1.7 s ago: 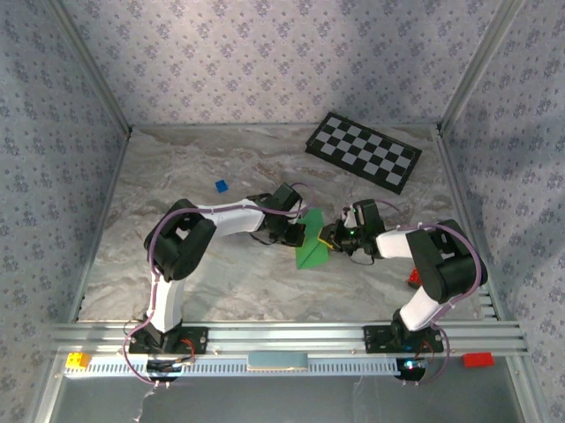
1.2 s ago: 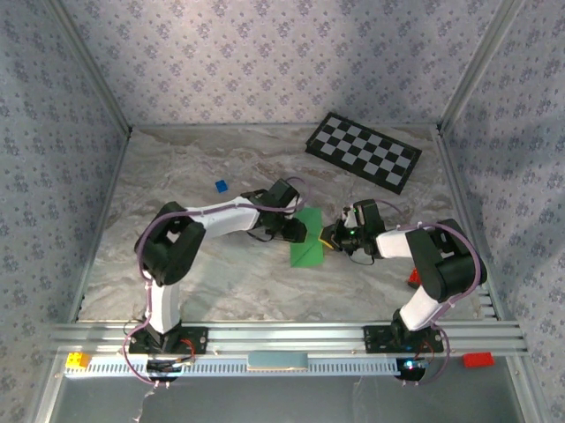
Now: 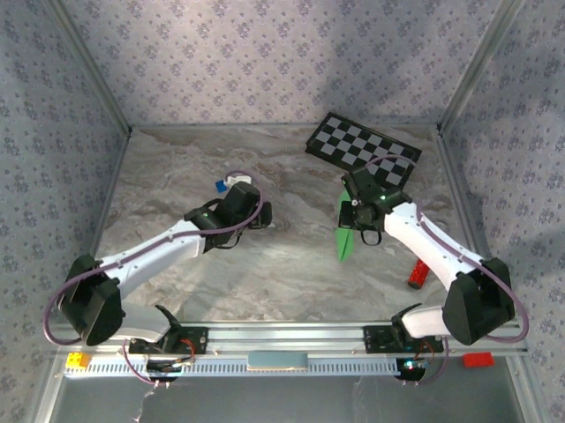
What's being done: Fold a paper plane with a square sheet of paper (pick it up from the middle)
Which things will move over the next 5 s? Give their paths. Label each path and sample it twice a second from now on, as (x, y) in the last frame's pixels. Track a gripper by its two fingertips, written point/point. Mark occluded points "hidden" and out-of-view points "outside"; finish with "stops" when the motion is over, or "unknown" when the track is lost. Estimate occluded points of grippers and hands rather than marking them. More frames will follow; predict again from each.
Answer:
green folded paper: (346, 225) (321, 231) (302, 235) (292, 238) stops
robot's left gripper: (238, 210)/(264, 209) (204, 218)/(232, 212) (187, 224)/(215, 215) (209, 233)/(230, 225) (246, 236)/(261, 231) (261, 236)/(273, 231) (265, 235)/(276, 230) (268, 239)/(277, 235) (272, 243)/(279, 239) stops
robot's right gripper: (351, 220)/(351, 220) (333, 231)/(333, 231) (280, 231)/(281, 231) (271, 220)/(283, 219) (305, 225)/(309, 227) (297, 234)/(299, 235) (298, 238)/(300, 239) stops

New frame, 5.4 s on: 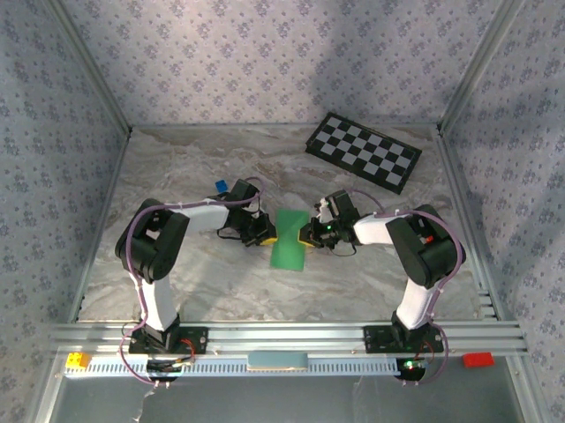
robot's left gripper: (274, 240)/(276, 239) (273, 241)/(273, 241) (270, 245)/(270, 245) (271, 241)/(271, 241) (270, 240)/(270, 240) (270, 241)/(270, 241) (270, 241)/(270, 241) (269, 241)/(269, 241) (269, 241)/(269, 241) (269, 241)/(269, 241) (260, 240)/(268, 234)
robot's right gripper: (299, 239)/(300, 240) (297, 237)/(301, 239) (291, 237)/(303, 234) (277, 269)/(285, 257) (276, 266)/(283, 255) (279, 261)/(281, 258) stops

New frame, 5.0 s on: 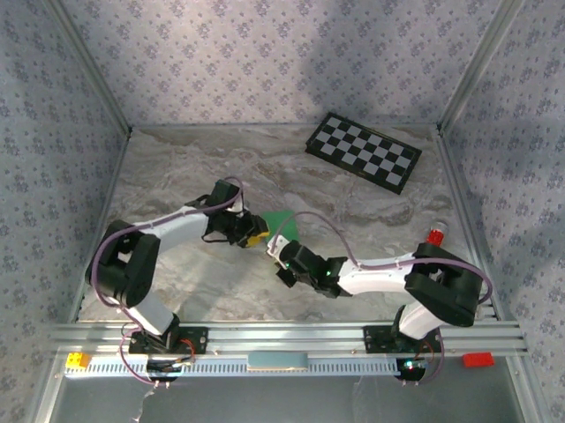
robot's left gripper: (260, 240)/(267, 234) (252, 228)/(261, 222) (269, 217)/(270, 216) (277, 228)/(278, 228) stops

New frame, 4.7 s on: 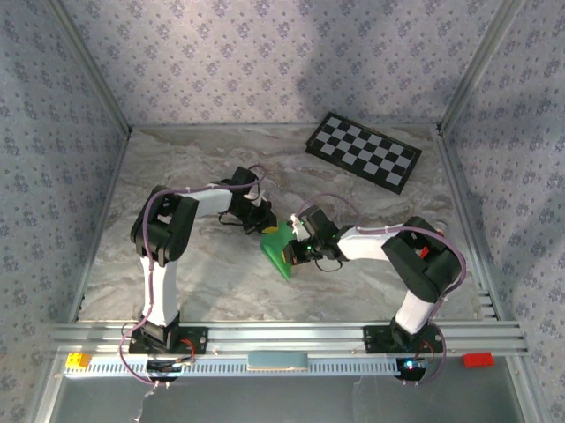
robot's left gripper: (277, 230)/(277, 230) (271, 222)/(277, 219) (264, 238)/(264, 238) (273, 248)/(273, 248) (273, 252)/(273, 252) stops
robot's right gripper: (285, 257)/(285, 257) (285, 256)/(285, 256) (285, 256)/(285, 256) (284, 256)/(284, 256) (284, 256)/(284, 256) (284, 256)/(284, 256) (284, 256)/(284, 256) (284, 256)/(284, 256) (287, 249)/(293, 248) (278, 269)/(278, 269) (277, 270)/(277, 270)

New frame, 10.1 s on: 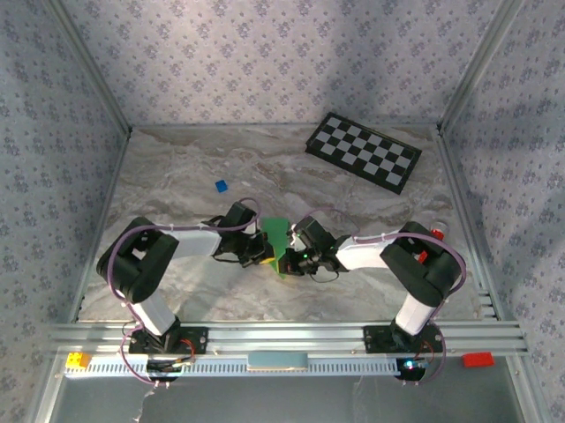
robot's left gripper: (273, 258)/(273, 258) (263, 253)/(263, 253) (253, 248)/(253, 248) (241, 243)/(241, 242) (265, 250)/(266, 249) (266, 252)/(266, 252) (265, 253)/(265, 253) (264, 254)/(264, 254) (268, 255)/(268, 255) (264, 258)/(264, 258) (256, 255)/(256, 255)

